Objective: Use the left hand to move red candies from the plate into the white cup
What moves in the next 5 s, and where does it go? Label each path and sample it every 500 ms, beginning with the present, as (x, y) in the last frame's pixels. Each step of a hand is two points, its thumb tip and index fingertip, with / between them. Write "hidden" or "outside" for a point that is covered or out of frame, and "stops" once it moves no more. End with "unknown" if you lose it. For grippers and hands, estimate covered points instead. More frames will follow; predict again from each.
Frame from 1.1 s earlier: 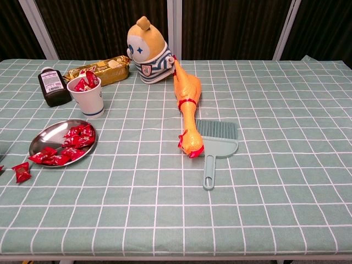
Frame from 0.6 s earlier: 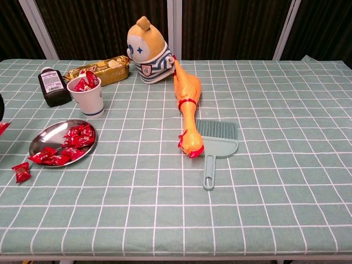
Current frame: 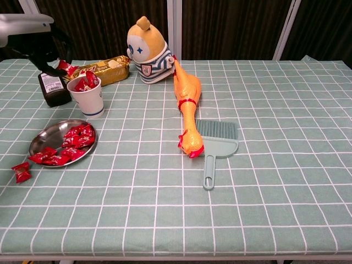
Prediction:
red wrapped candy: (67, 68) (75, 80) (73, 84) stops
red wrapped candy: (22, 172) (22, 172) (22, 172) (22, 172) (22, 172) (22, 172) (19, 172) (12, 153) (38, 86) (63, 68) (72, 75)
left robot hand: (64, 73)/(69, 62) (70, 82)/(79, 71) (38, 89)/(50, 74) (14, 125)/(28, 110) (9, 171)/(26, 157) (11, 180)/(28, 166) (12, 181)/(26, 168) (10, 159)/(17, 148) (37, 93)/(42, 80) (62, 74)/(67, 62) (72, 80)/(76, 70)

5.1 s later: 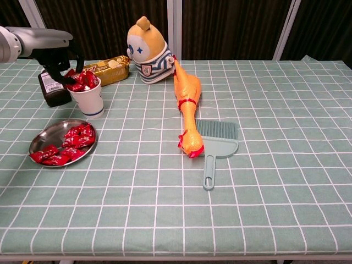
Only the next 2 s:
left robot hand: (74, 81)/(78, 72) (78, 84)/(87, 70) (59, 73)/(74, 56) (38, 59)/(53, 40) outside

